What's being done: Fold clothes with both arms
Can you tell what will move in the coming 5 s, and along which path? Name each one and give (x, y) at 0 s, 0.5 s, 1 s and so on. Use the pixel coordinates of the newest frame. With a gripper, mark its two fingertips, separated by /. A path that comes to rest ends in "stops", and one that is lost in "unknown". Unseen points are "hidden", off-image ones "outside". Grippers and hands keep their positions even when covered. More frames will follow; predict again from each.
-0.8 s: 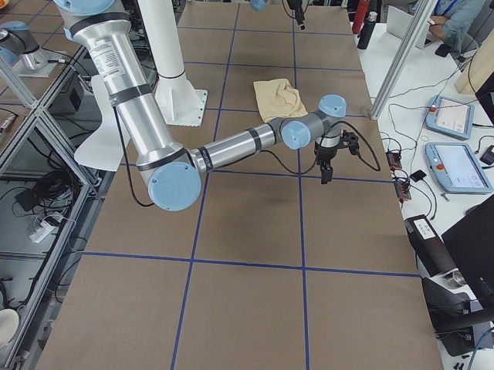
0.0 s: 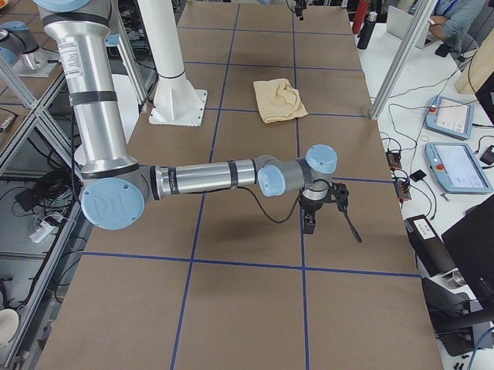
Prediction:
robot's left gripper: (304, 9)/(301, 20) outside/(289, 6) outside outside outside outside outside outside outside outside outside
robot's right gripper: (305, 210)/(305, 232) (293, 218)/(291, 242) (278, 232)/(278, 258) (264, 244)/(265, 272) (255, 233)/(256, 260) (253, 228)/(254, 255) stops

